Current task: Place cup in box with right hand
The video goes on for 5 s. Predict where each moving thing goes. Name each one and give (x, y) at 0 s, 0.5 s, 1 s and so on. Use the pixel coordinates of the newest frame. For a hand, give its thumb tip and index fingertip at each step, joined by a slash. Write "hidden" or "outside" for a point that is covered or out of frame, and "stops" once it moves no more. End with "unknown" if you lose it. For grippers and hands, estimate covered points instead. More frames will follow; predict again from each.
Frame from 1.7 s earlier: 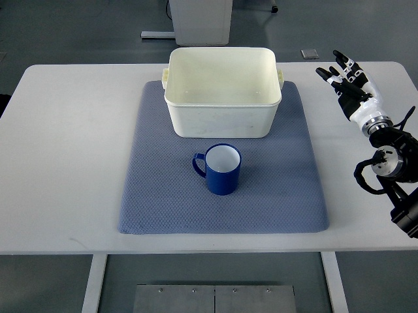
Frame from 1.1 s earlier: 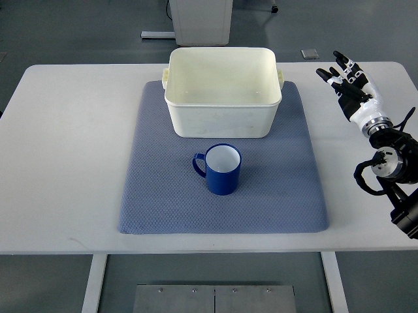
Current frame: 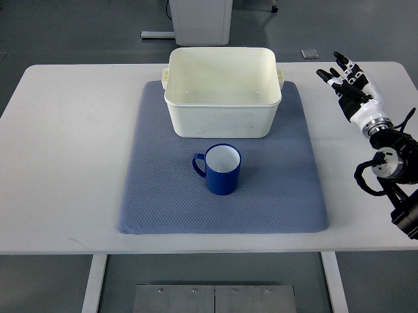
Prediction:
right robot hand: (317, 71)/(334, 53) (316, 71)/(334, 52) (316, 70)/(333, 51) (304, 69)/(317, 42) (289, 68)/(298, 32) (269, 85)/(273, 37) (247, 125)/(245, 67) (235, 152)/(230, 93) (227, 161)/(225, 106) (219, 170)/(221, 118) (216, 176)/(218, 125)

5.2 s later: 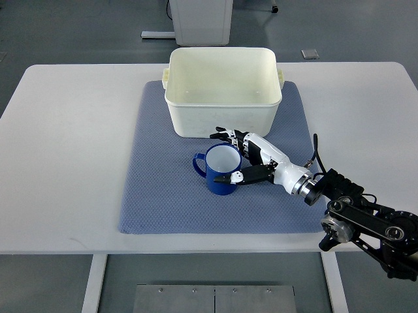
blue mug: (220, 169) (221, 170) (220, 170) (225, 160) (254, 139) (276, 85) (259, 49) (239, 50) (226, 63) (222, 82) (218, 92)
right robot hand: (214, 179)/(216, 128) (212, 185)/(214, 136) (212, 183)/(212, 146) (216, 171)/(216, 136) (245, 155)/(243, 113) (264, 102)/(264, 56) (245, 62)/(252, 19) (225, 60)/(232, 20) (212, 72)/(221, 35) (209, 82)/(218, 43) (215, 81)/(221, 39)

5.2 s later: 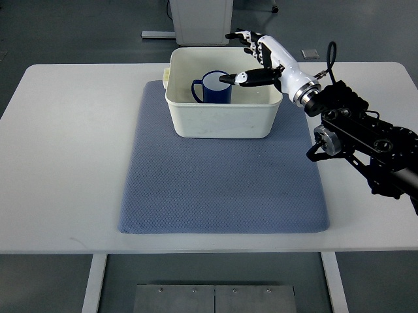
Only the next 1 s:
right robot hand: (219, 78)/(226, 36) (275, 66)/(288, 32) (312, 59)/(329, 30)

